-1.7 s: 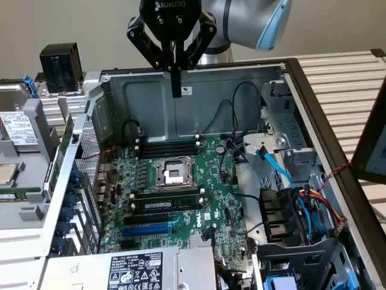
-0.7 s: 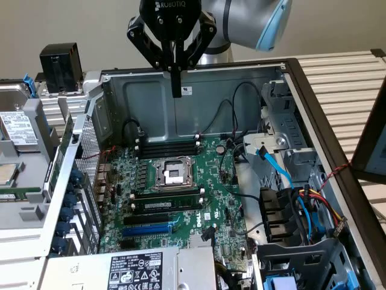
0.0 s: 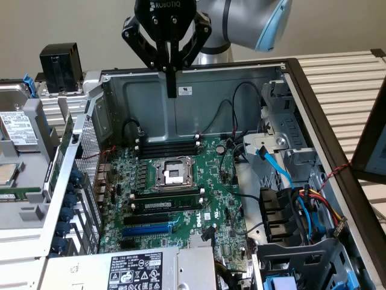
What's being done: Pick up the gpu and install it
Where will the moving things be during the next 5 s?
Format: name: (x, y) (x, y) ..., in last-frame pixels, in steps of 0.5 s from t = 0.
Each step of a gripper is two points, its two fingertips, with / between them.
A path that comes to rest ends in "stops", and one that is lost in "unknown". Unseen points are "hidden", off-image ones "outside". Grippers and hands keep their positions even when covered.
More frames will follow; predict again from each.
gripper: (189, 103)/(188, 103) (173, 104)/(172, 104) (155, 106)/(155, 106) (139, 107)/(138, 107) (123, 109)/(122, 109) (106, 110)/(106, 110) (90, 111)/(90, 111) (77, 113)/(77, 113) (62, 115)/(62, 115) (47, 116)/(46, 116) (32, 118)/(31, 118)

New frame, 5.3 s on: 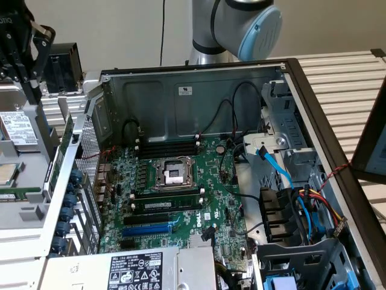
gripper: (23, 118)/(23, 118) (13, 119)/(12, 119) (3, 121)/(2, 121) outside outside outside outside outside (3, 122)/outside (10, 124)/outside (12, 129)/outside

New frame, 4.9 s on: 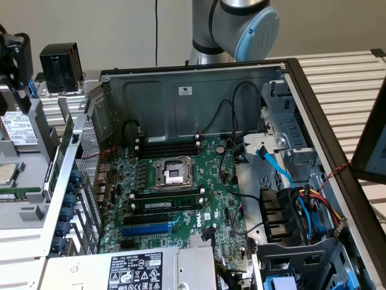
gripper: (11, 128)/outside (14, 133)/outside (17, 135)/outside (20, 139)/outside (24, 139)/outside (28, 137)/(4, 138) (30, 139)/(6, 140) (32, 143)/(9, 145) (34, 149)/(11, 150) (37, 154)/(14, 155) (41, 158)/(18, 160)

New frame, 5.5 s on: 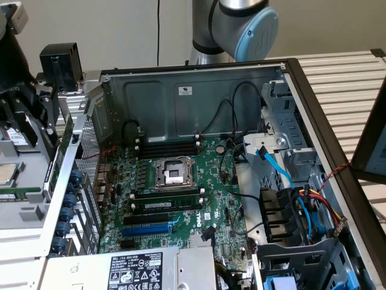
gripper: (45, 164)/(22, 166) (48, 168)/(26, 170) (51, 172)/(29, 173) (53, 173)/(31, 175) (55, 177)/(33, 178) (57, 180)/(35, 181) (58, 180)/(36, 181) (57, 182)/(36, 183) (58, 185)/(36, 185) stops

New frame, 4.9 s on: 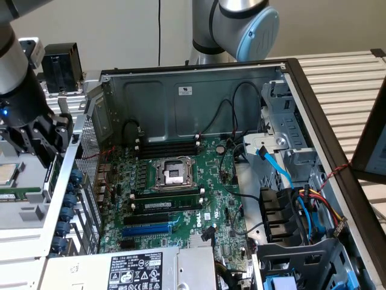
green graphics card: (59, 155) (59, 155) (59, 155) (59, 155) (59, 155) (59, 155) (58, 155) (57, 153) (54, 145) (50, 135) (47, 125)
gripper: (60, 186)/(38, 186) (61, 185)/(39, 186) (61, 186)/(39, 186) (61, 186)/(39, 187) (61, 187)/(40, 188) (63, 188)/(41, 189) (60, 189)/(44, 190) (57, 188)/(47, 188) (53, 178)/(42, 179) (47, 167)/(37, 168) (41, 155)/(31, 156)

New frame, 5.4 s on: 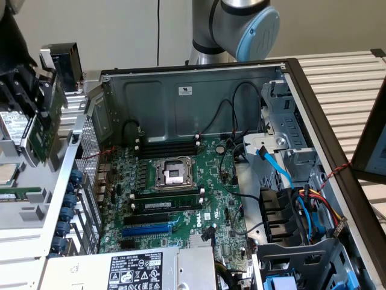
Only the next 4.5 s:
green graphics card: (44, 117) (42, 107) (39, 96) (36, 85) (36, 78) (40, 76) (43, 74) (46, 72) (50, 68) (52, 63)
gripper: (37, 146)/(26, 146) (31, 134)/(20, 135) (25, 122)/(14, 123) (25, 110)/(13, 111) (26, 97)/(14, 98) (31, 90)/(18, 90) (37, 91)/(24, 91) (43, 92)/(30, 92) (43, 83)/(30, 83) (51, 79)/(38, 78)

